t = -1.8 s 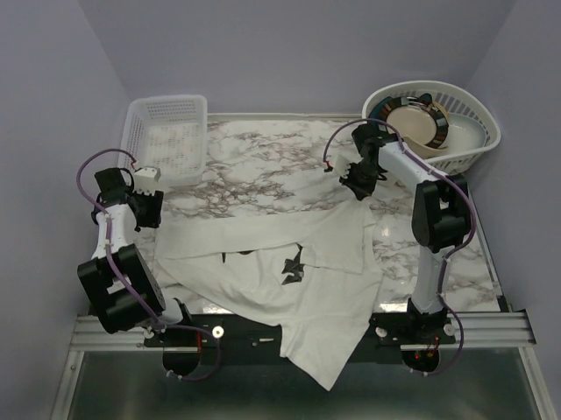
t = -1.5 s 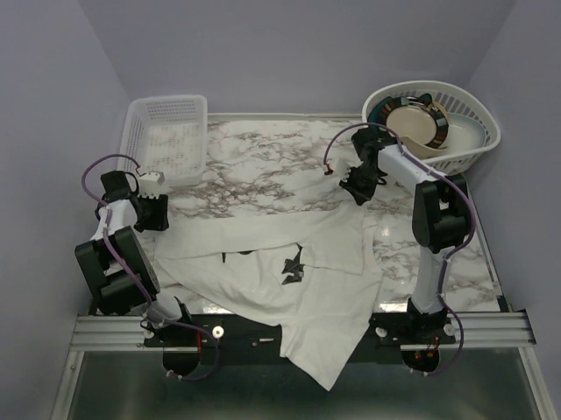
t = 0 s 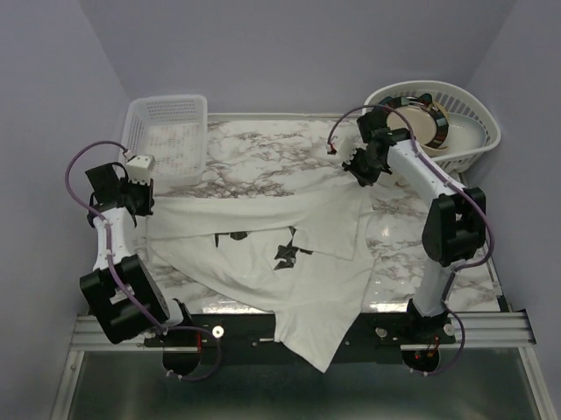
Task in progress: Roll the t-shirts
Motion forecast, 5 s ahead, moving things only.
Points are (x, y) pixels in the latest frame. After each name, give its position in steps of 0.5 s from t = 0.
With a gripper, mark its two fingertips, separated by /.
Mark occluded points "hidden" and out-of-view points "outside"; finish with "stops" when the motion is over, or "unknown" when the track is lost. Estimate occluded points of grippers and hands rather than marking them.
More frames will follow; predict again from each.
white t-shirt with black print: (281, 255) (279, 203) (293, 185) (305, 224) (289, 282) (294, 267) (290, 220) (286, 174) (289, 179) (315, 246) (297, 286)
robot's left gripper: (152, 201)/(152, 201) (135, 168)/(135, 168) (135, 153)/(135, 153) (90, 174)/(90, 174) (131, 152)/(131, 152) (194, 234)/(194, 234) (174, 196)/(174, 196) (150, 160)/(150, 160) (130, 148)/(130, 148) (89, 187)/(89, 187) (164, 195)/(164, 195)
robot's right gripper: (363, 183)/(363, 183) (394, 137)/(394, 137) (458, 128)/(458, 128) outside (455, 161)/(455, 161) (361, 198)/(361, 198) (352, 154)/(352, 154) (392, 109)/(392, 109) (450, 119)/(450, 119) outside (429, 195)/(429, 195)

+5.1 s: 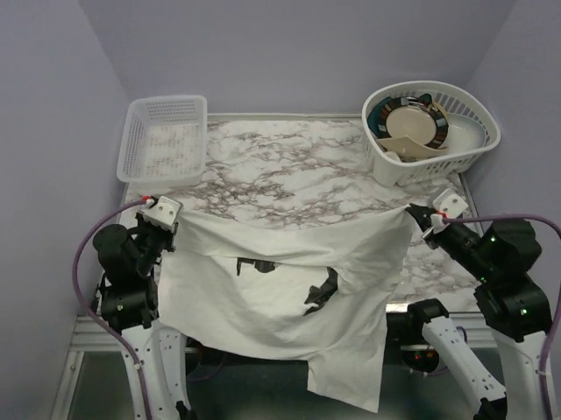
white t-shirt with black print: (291, 291) (298, 288) (297, 279) (292, 265) (287, 251) stops
robot's left gripper: (176, 209)/(176, 209) (183, 230)/(183, 230) (176, 219)/(176, 219) (166, 207)/(166, 207) (161, 203)/(165, 204) (145, 194)/(161, 198) (165, 225)/(176, 229) (172, 233)/(175, 234) (168, 226)/(168, 226) (166, 235)/(166, 235) (166, 225)/(171, 230)
robot's right gripper: (409, 203)/(409, 203) (372, 206)/(372, 206) (370, 187)/(370, 187) (373, 178)/(373, 178) (369, 169)/(369, 169) (356, 177)/(366, 166) (356, 196)/(365, 184) (351, 198)/(359, 186) (350, 197)/(358, 184) (350, 205)/(356, 192) (357, 222)/(361, 209)

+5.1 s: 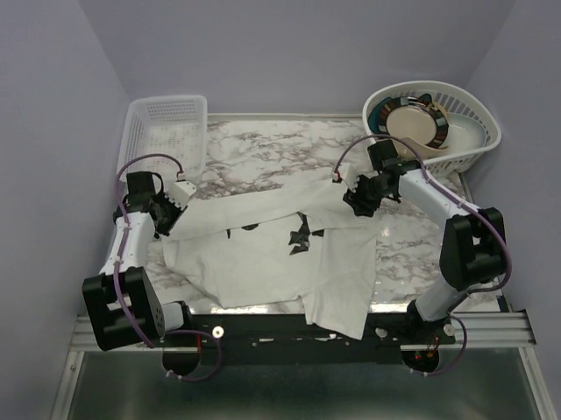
robot's left gripper: (169, 222)/(172, 225) (169, 205)/(169, 205) (165, 220)/(165, 220) (160, 220)/(160, 220) (159, 206)/(165, 209) (161, 211)/(169, 214) stops
robot's right gripper: (355, 214)/(359, 201) (346, 171)/(347, 168) (349, 175)/(350, 172) (365, 188)/(366, 184) (344, 199)/(346, 185) (313, 229)/(311, 216) (310, 234)/(308, 223) (309, 230)/(308, 224) (310, 230)/(309, 223) (309, 224)/(308, 221) (309, 224)/(309, 222)

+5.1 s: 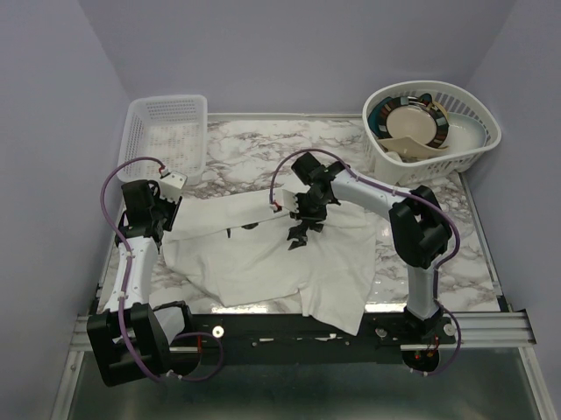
robot's left gripper: (161, 211)/(171, 214) (162, 210)/(171, 214) (162, 211)/(171, 214) (163, 214)/(172, 218) (161, 215)/(171, 219) (161, 215)/(170, 219) (159, 215)/(169, 219) (159, 215)/(168, 219) (159, 214)/(168, 218) (161, 215)/(170, 218) (169, 220)/(169, 220)
robot's right gripper: (309, 224)/(309, 222) (306, 227)/(306, 222) (343, 219)/(345, 210) (358, 225)/(360, 216) (359, 225)/(360, 216) (361, 229)/(362, 220) (361, 232)/(361, 223) (361, 228)/(361, 228) (364, 229)/(364, 229) (357, 214)/(358, 207) (344, 186)/(345, 183)

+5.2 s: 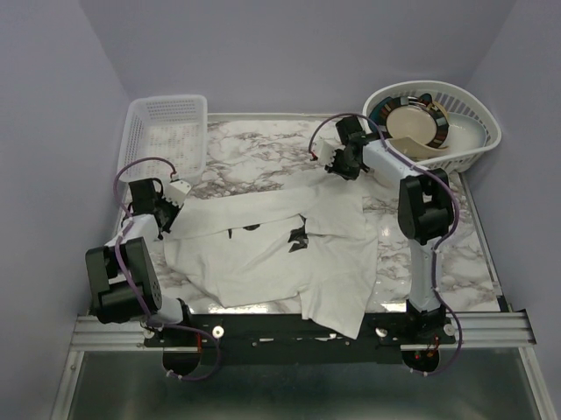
white t-shirt with black print: (286, 247) (285, 246) (284, 245) (279, 240) (276, 237) stops
robot's left gripper: (167, 219)/(167, 219) (163, 214)/(163, 214) (160, 199)/(160, 199) (175, 211)/(175, 211) (172, 205)/(174, 208) (177, 193)/(188, 199) (179, 204)/(193, 210) (176, 211)/(191, 217) stops
robot's right gripper: (345, 179)/(346, 176) (347, 172)/(348, 170) (349, 170)/(349, 169) (352, 185)/(352, 184) (352, 180)/(352, 179) (355, 228)/(353, 214) (354, 318)/(342, 306) (343, 325)/(333, 317) (344, 335)/(333, 328) (343, 334)/(332, 327) (335, 323)/(335, 323)

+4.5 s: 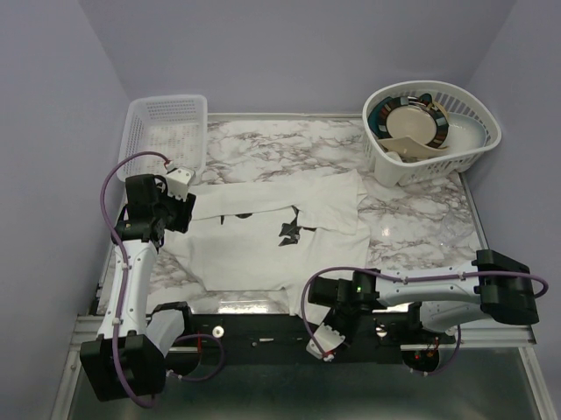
robot's left gripper: (176, 210)/(191, 216) (177, 211)/(192, 217) (190, 218)/(204, 226) (193, 231)/(203, 239) (191, 232)/(198, 238) (194, 234)/(199, 239) (196, 235)/(200, 238) (196, 238)/(196, 238) (177, 248)/(177, 248) (179, 240)/(179, 240) (180, 229)/(183, 231)
robot's right gripper: (343, 334)/(332, 327) (335, 323)/(335, 323) (337, 308)/(337, 308) (338, 304)/(338, 304) (336, 302)/(336, 302) stops

